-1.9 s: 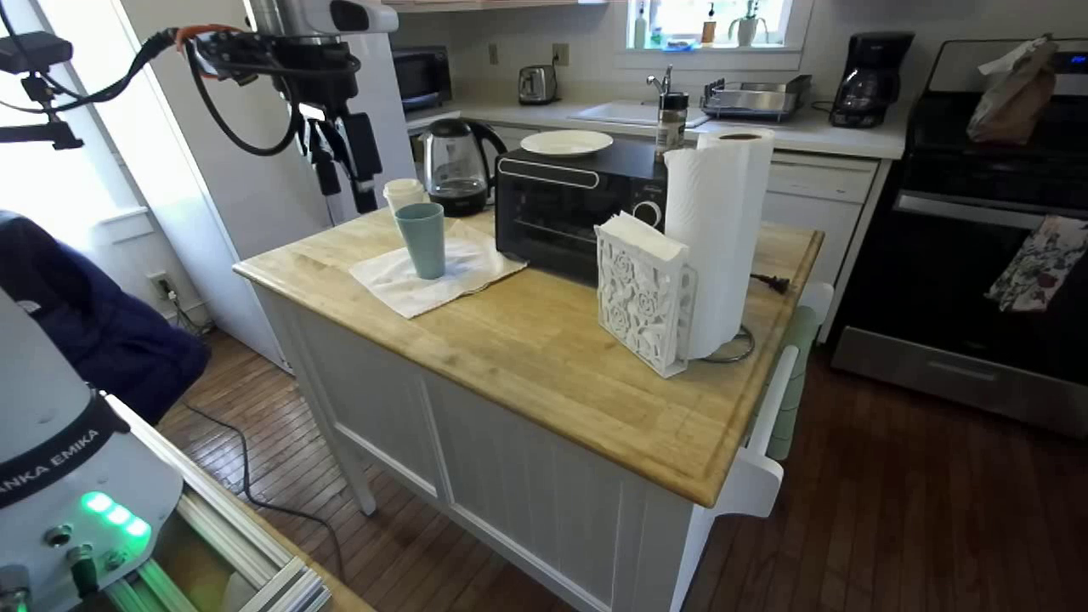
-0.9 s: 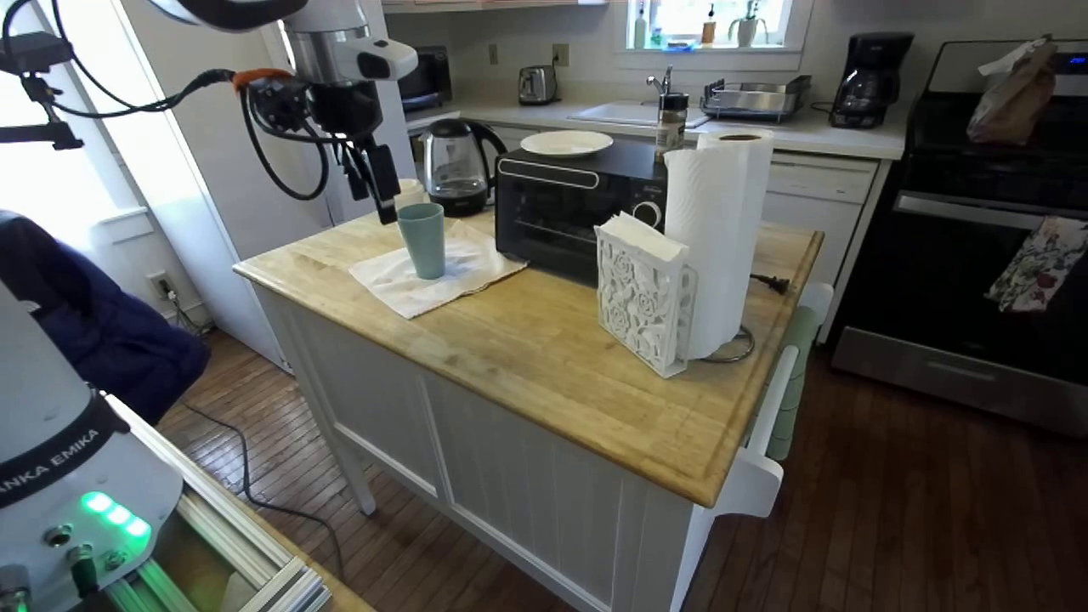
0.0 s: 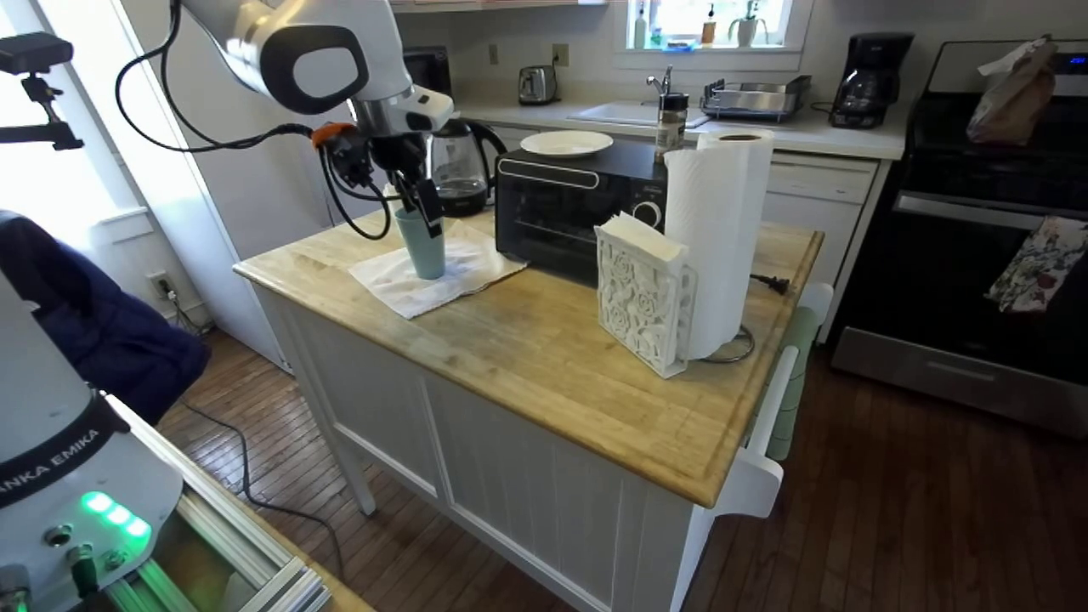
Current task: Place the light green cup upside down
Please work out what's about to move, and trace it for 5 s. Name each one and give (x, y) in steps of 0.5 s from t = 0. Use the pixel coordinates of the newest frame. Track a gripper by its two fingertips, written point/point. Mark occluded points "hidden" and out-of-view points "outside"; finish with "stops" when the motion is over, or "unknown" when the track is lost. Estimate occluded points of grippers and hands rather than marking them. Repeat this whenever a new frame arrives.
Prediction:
light green cup: (423, 240) (424, 240) (429, 245) (434, 251) (437, 267) (439, 277) stops
gripper: (435, 233)/(413, 211) (452, 252)/(429, 231) (468, 274)/(444, 257) (472, 288)/(450, 271) (462, 318)/(447, 296) (458, 333)/(451, 303) (473, 311)/(451, 286) (464, 242)/(425, 231) (441, 227)/(398, 222) (434, 241)/(386, 237) (446, 247)/(396, 249)

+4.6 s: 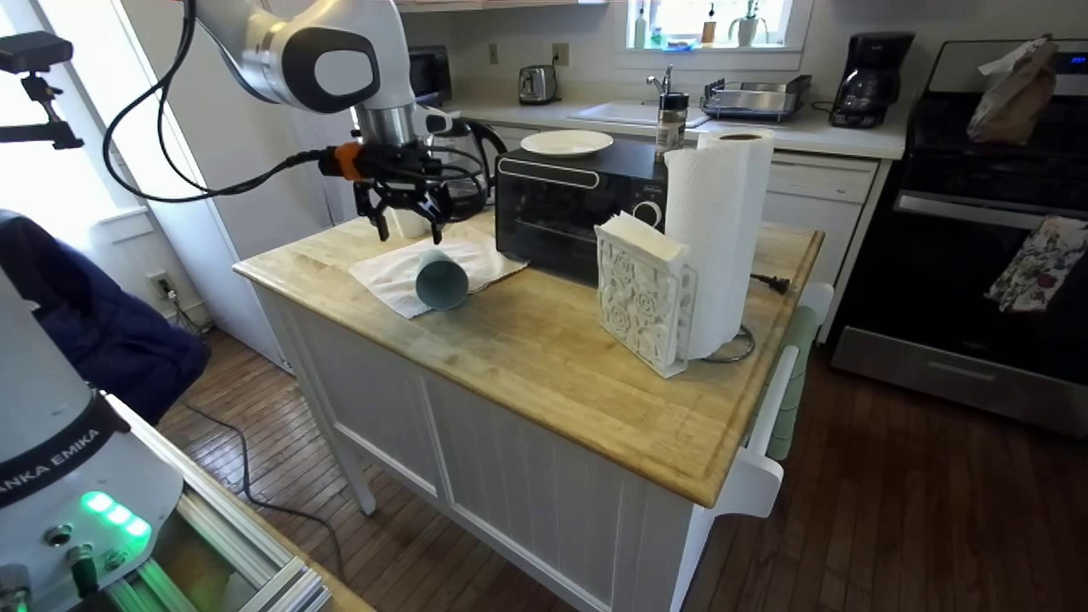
light green cup: (440, 280) (438, 281) (428, 282) (429, 282) (432, 280) (433, 261) (430, 245) (429, 239) (438, 236) (462, 235) (485, 233)
gripper: (437, 241)/(388, 239) (447, 251)/(397, 253) (449, 266)/(409, 270) (458, 270)/(409, 274) (456, 276)/(413, 279) (458, 257)/(415, 257) (453, 241)/(410, 237) (447, 236)/(406, 230) (453, 235)/(413, 231) (475, 233)/(438, 226) (498, 246)/(463, 237)

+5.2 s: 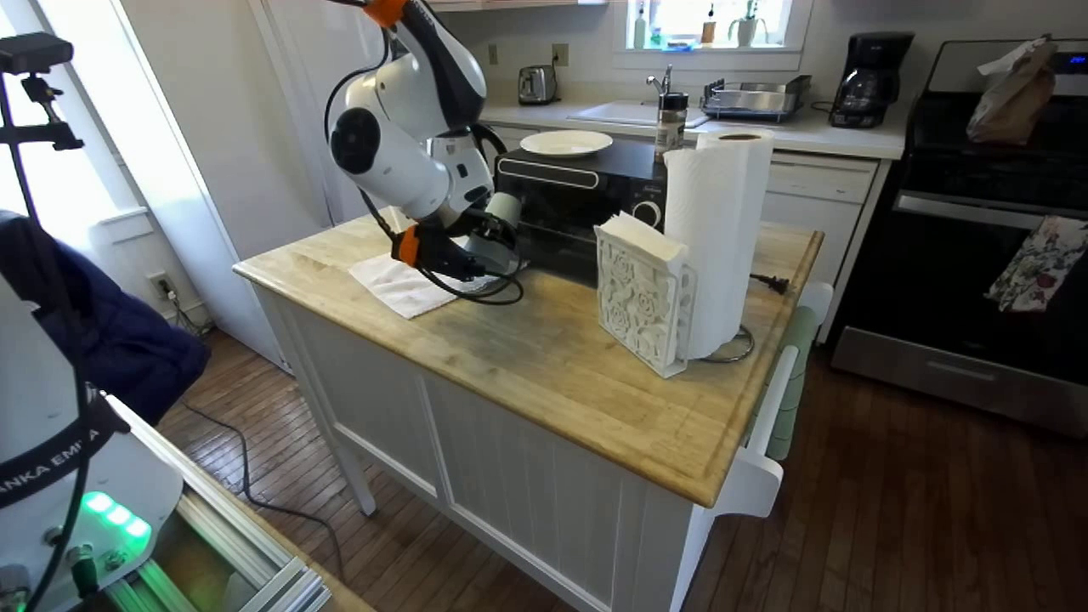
gripper: (509, 245)/(474, 236) (498, 252)/(465, 242) (495, 247)/(462, 237) (517, 241)/(484, 231) (514, 245)/(482, 234) (509, 247)/(477, 236) (507, 245)/(472, 232) (491, 255)/(457, 243) (491, 258)/(459, 247) (487, 234)/(453, 223) (480, 217)/(444, 207)

